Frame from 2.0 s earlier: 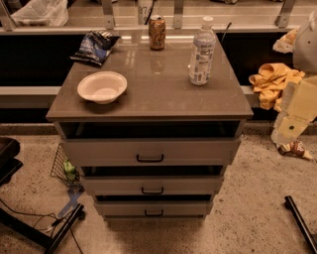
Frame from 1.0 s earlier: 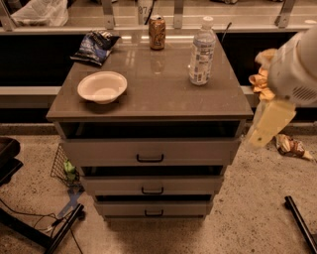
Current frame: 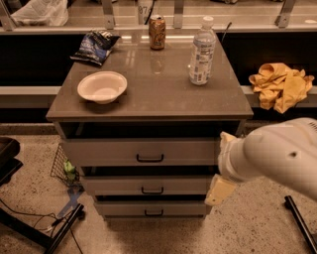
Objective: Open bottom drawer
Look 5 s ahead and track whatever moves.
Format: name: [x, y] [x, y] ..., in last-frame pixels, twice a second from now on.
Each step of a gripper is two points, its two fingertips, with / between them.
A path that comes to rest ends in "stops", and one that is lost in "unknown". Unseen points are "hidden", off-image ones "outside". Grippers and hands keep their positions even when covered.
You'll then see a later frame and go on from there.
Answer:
robot gripper with yellow fingers: [208, 203]/[221, 133] [199, 210]/[220, 151] [193, 205]/[222, 157] [189, 202]/[219, 155] [187, 203]/[217, 157] [186, 209]/[214, 162] [187, 220]/[211, 174] [209, 219]/[235, 177] [216, 219]/[243, 178] [225, 233]/[246, 188] [226, 241]/[242, 194]

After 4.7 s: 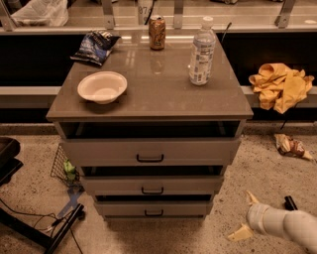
robot gripper with yellow fingers: [228, 238]/[248, 191] [225, 243]/[239, 196] [220, 247]/[233, 198] [218, 248]/[230, 200] [209, 252]/[219, 204] [195, 252]/[203, 206] [180, 247]/[188, 200] [175, 243]/[183, 199] [173, 240]/[182, 197] [174, 236]/[185, 195] [175, 232]/[186, 192]

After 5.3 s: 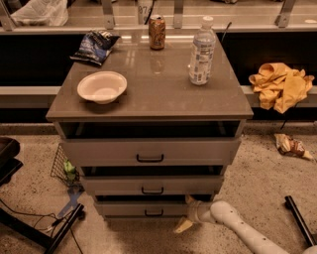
grey drawer with black handle: [154, 206] [154, 207] [154, 209] [153, 213] [153, 216] [153, 218] [153, 220] stops
robot gripper with yellow fingers: [174, 232]/[185, 191] [174, 221]/[180, 197] [175, 211]/[177, 202] [176, 220]/[177, 211] [178, 226]/[179, 217] [181, 230]/[181, 221] [183, 234]/[183, 225] [183, 235]/[184, 225] stops

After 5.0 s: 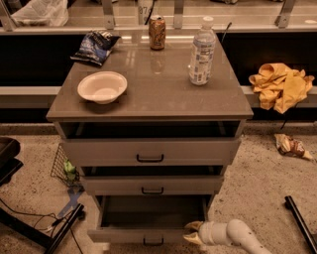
grey drawer with black handle: [154, 221] [154, 220] [154, 221] [154, 223] [154, 225] [154, 227] stops
robot gripper with yellow fingers: [184, 236]/[185, 227] [184, 242]/[188, 220] [185, 236]/[187, 224] [187, 241]/[188, 230] [189, 246]/[189, 237] [190, 249]/[190, 241] outside outside outside [183, 228]/[184, 224] [181, 224]/[181, 221]

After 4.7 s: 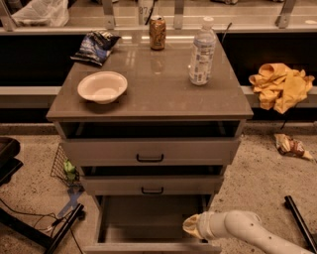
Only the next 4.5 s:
grey drawer with black handle: [154, 228] [154, 228] [154, 228] [154, 228] [154, 228] [154, 232] [154, 236] [154, 239] stops
robot gripper with yellow fingers: [183, 228]/[184, 224] [180, 223]/[180, 220] [176, 218]/[176, 215] [172, 217]/[173, 215] [170, 228]/[171, 225] [174, 242]/[175, 239] [179, 251]/[180, 248] [183, 252]/[184, 252] [183, 252]/[184, 252] [183, 252]/[187, 244]

